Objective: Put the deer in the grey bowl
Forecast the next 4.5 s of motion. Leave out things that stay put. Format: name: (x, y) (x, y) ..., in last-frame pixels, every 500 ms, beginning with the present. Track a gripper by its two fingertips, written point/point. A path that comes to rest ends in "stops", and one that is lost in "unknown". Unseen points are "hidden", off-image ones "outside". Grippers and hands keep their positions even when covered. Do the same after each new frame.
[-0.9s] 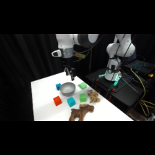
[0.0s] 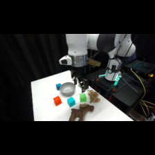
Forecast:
brown plush deer: (81, 112) (81, 112) (81, 112) (81, 113) (81, 113) (77, 108) (68, 93) (67, 84) (68, 83) (69, 86)
gripper: (75, 84)/(83, 92) (78, 96)/(87, 106) (81, 104)/(89, 113) (83, 107)/(90, 115) (84, 110)/(86, 112) (81, 105)/(82, 107) (72, 87)/(73, 89) (70, 79)/(71, 80) (72, 79)/(73, 80) (74, 84)/(75, 85)

